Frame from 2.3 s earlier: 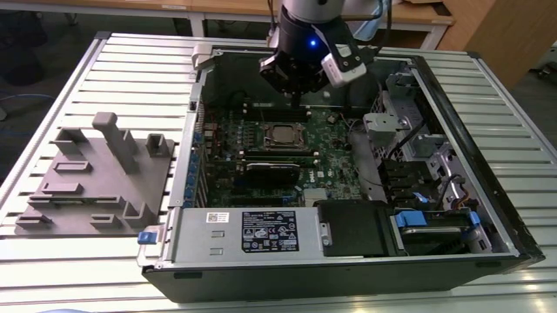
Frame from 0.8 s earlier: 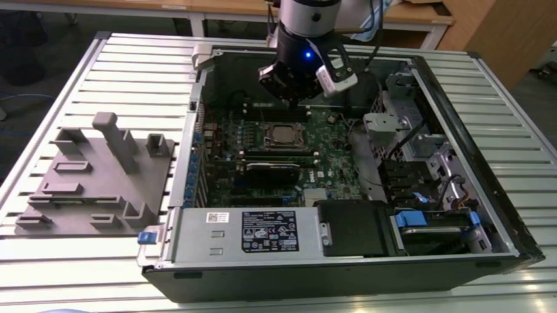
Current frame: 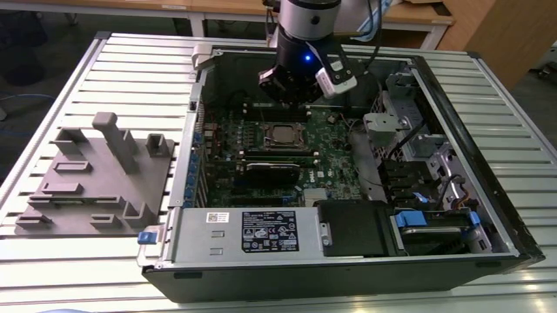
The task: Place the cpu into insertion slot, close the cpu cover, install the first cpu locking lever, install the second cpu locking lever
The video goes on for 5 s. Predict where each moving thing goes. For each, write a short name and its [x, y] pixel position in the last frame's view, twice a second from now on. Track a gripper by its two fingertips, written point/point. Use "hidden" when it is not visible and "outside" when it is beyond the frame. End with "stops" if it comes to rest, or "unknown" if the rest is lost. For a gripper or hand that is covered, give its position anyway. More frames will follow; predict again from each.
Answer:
gripper: [291, 117]/[291, 117] [291, 120]/[290, 120] [290, 124]/[290, 124] [289, 127]/[289, 127] stops

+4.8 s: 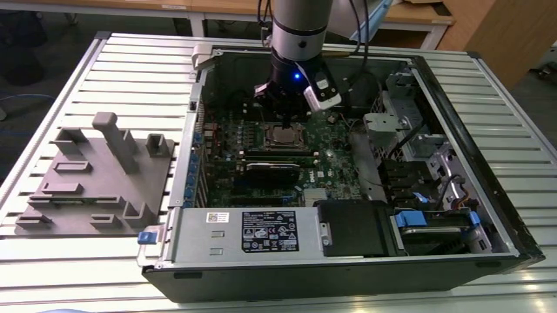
gripper: [285, 126]/[285, 126] [285, 124]/[285, 124] [286, 121]/[286, 121] [286, 120]/[286, 120] [283, 121]/[283, 121] [277, 121]/[277, 121] [276, 121]/[276, 121] stops

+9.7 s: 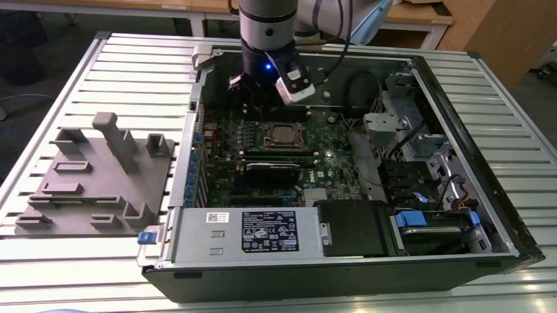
gripper: [266, 119]/[266, 119] [263, 120]/[263, 120] [262, 119]/[262, 119] [260, 117]/[260, 117] [255, 118]/[255, 118] [254, 117]/[254, 117] [251, 117]/[251, 117] [250, 115]/[250, 115] [250, 111]/[250, 111] [250, 107]/[250, 107] [250, 105]/[250, 105]

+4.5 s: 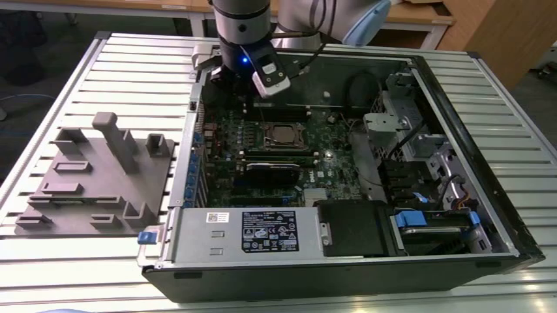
metal cpu locking lever: [262, 116] [262, 116] [262, 116] [262, 116] [265, 115] [267, 115] [270, 114] [272, 114] [277, 115] stops
gripper: [250, 107]/[250, 107] [250, 105]/[250, 105] [250, 104]/[250, 104] [250, 103]/[250, 103] [253, 103]/[252, 103] [256, 102]/[256, 102] [260, 102]/[260, 102] [264, 102]/[264, 102] stops

